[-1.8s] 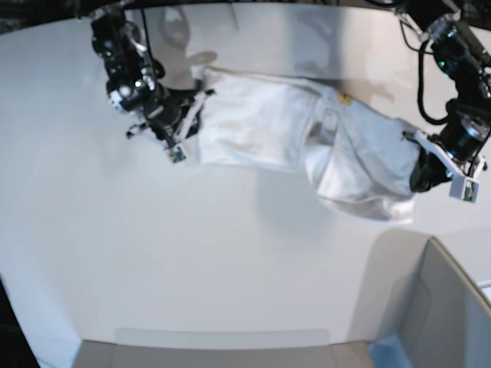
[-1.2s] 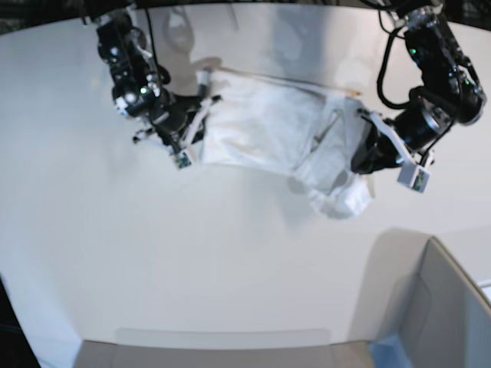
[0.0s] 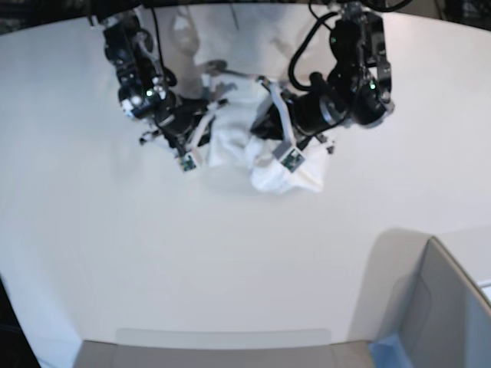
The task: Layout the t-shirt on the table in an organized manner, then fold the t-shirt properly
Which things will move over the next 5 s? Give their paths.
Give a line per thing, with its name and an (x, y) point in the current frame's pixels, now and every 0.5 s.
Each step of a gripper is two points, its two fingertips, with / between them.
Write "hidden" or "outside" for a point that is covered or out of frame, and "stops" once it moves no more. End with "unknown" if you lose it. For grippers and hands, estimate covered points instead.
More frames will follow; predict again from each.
white t-shirt: (271, 130) (271, 130) (271, 130) (271, 130) (271, 130) (271, 130) (270, 130) (268, 130) (268, 130) (279, 128) (306, 123)
robot's left gripper: (255, 127)/(253, 125) (239, 130)/(234, 126) (293, 149)/(293, 148) (258, 147)/(257, 147) (217, 175)/(217, 174) (274, 119)/(274, 119) (287, 102)/(287, 102) (288, 107)/(288, 107) (291, 186)/(291, 186) (279, 172)/(278, 172) (322, 160)/(322, 160)
robot's right gripper: (202, 139)/(198, 141) (201, 138)/(197, 140) (154, 158)/(149, 159) (127, 152)/(123, 152) (132, 153)/(127, 153) (216, 167)/(216, 167) (262, 178)/(262, 178) (264, 198)/(264, 198) (211, 101)/(211, 101) (210, 101)/(210, 101) (219, 163)/(219, 163)

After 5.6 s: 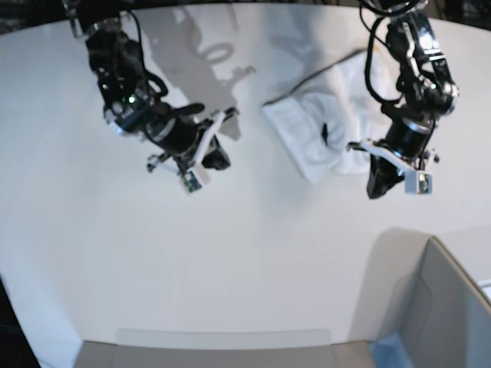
white t-shirt: (338, 118) (339, 119) (322, 161) (372, 180) (389, 177) stops
robot's left gripper: (367, 185)/(367, 185) (324, 86)/(324, 85) (282, 126)/(282, 126) (352, 172)/(352, 173) (378, 203)/(378, 203) (384, 186)/(369, 183) (375, 232)/(359, 228) (370, 251)/(350, 246) (351, 250)/(327, 236) (356, 240)/(355, 240) (364, 243)/(343, 236)
robot's right gripper: (220, 171)/(220, 171) (168, 149)/(168, 149) (168, 145)/(168, 146) (151, 142)/(151, 142) (152, 158)/(151, 158) (153, 150)/(152, 151) (150, 159)/(149, 159) (148, 164)/(148, 165) stops

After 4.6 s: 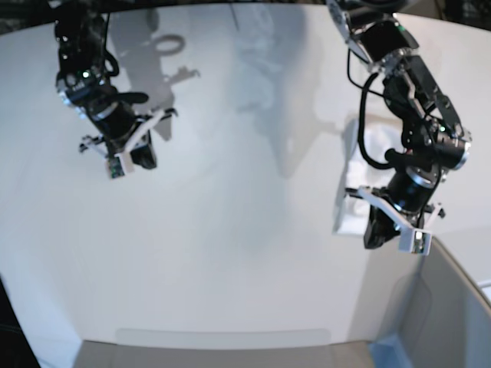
robot's left gripper: (361, 240)/(361, 240) (359, 246)/(339, 238) (356, 233)/(337, 225) (343, 236)/(325, 228) (327, 235)/(310, 228) (328, 232)/(306, 223) (338, 226)/(323, 221) (338, 218)/(318, 210) (391, 221)/(375, 219) (378, 225)/(362, 222) (374, 225)/(358, 222)
robot's right gripper: (147, 168)/(147, 168) (147, 168)/(147, 168) (144, 167)/(144, 167) (144, 167)/(144, 168) (144, 168)/(144, 168) (144, 168)/(144, 168) (144, 168)/(144, 168) (162, 195)/(152, 196) (190, 201)/(177, 208) (189, 200)/(176, 207) (182, 204)/(175, 208)

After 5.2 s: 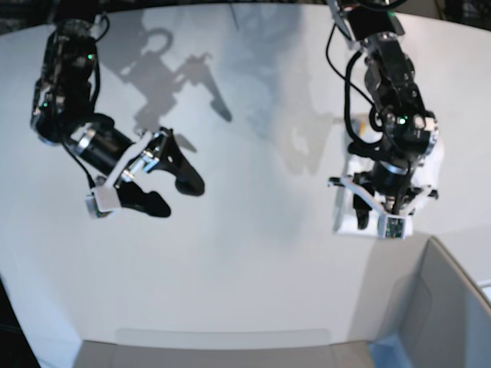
robot's left gripper: (371, 224)/(355, 222) (371, 224)/(355, 222) (371, 224)/(355, 222) (347, 217)/(323, 208) (344, 216)/(334, 214) (346, 211)/(322, 203) (345, 209)/(322, 202) (342, 211)/(317, 196) (383, 197)/(383, 197) (427, 113)/(427, 113) (473, 27)/(473, 27)
robot's right gripper: (194, 197)/(165, 213) (184, 202)/(182, 203) (195, 195)/(171, 209) (198, 193)/(170, 210) (198, 193)/(170, 211) (198, 193)/(170, 210) (198, 193)/(170, 210) (198, 193)/(170, 210) (197, 184)/(170, 200) (120, 139)/(119, 139) (105, 47)/(105, 48)

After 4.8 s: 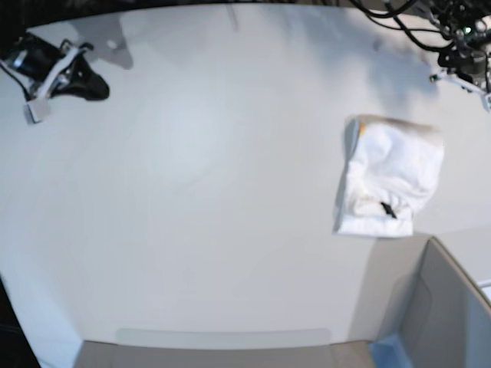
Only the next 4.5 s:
robot's left gripper: (463, 87)/(463, 87) outside outside outside outside outside outside outside outside (280, 0)/(280, 0)
robot's right gripper: (102, 96)/(102, 96) (101, 11)/(100, 11) outside outside outside outside outside outside outside outside

